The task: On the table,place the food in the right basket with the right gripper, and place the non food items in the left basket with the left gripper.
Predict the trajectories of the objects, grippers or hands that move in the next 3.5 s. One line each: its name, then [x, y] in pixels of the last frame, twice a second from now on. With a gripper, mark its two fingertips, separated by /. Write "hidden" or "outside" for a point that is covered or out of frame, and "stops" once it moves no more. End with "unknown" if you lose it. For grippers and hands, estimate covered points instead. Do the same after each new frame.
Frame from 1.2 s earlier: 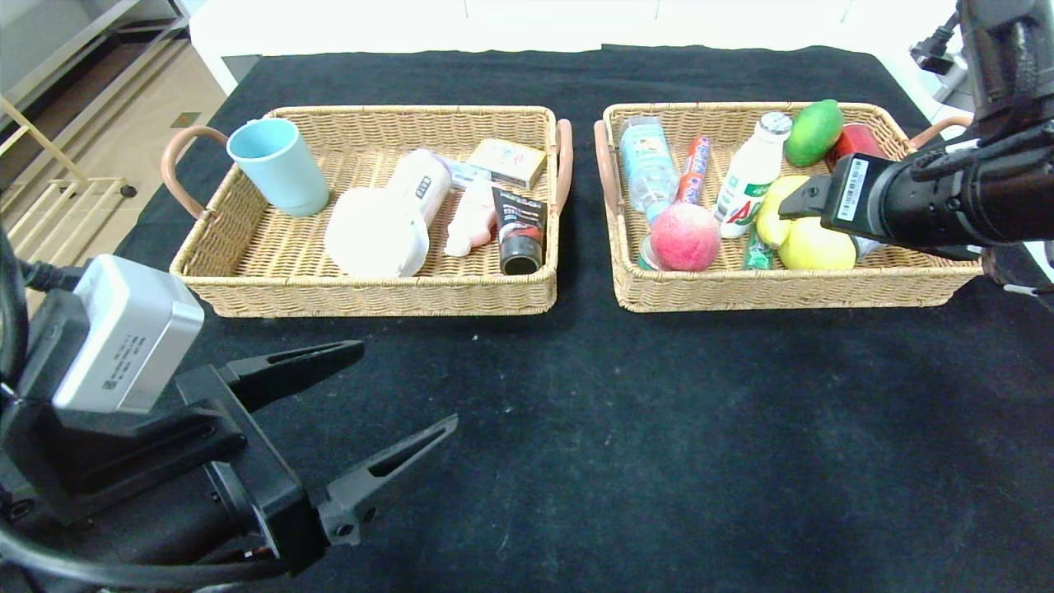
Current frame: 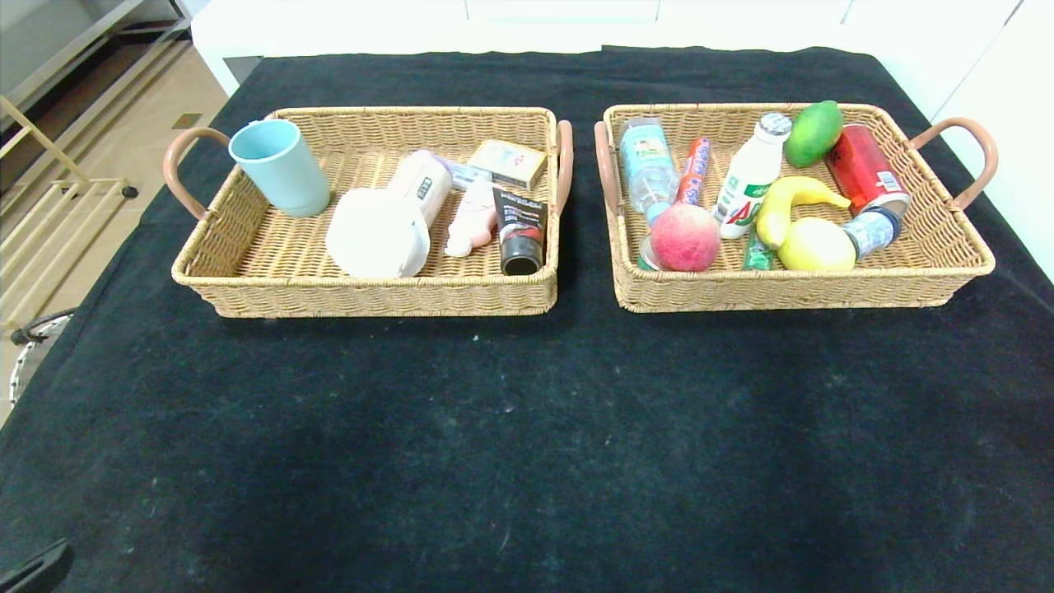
robot's left gripper: outside/[50, 559] outside outside outside outside outside outside outside

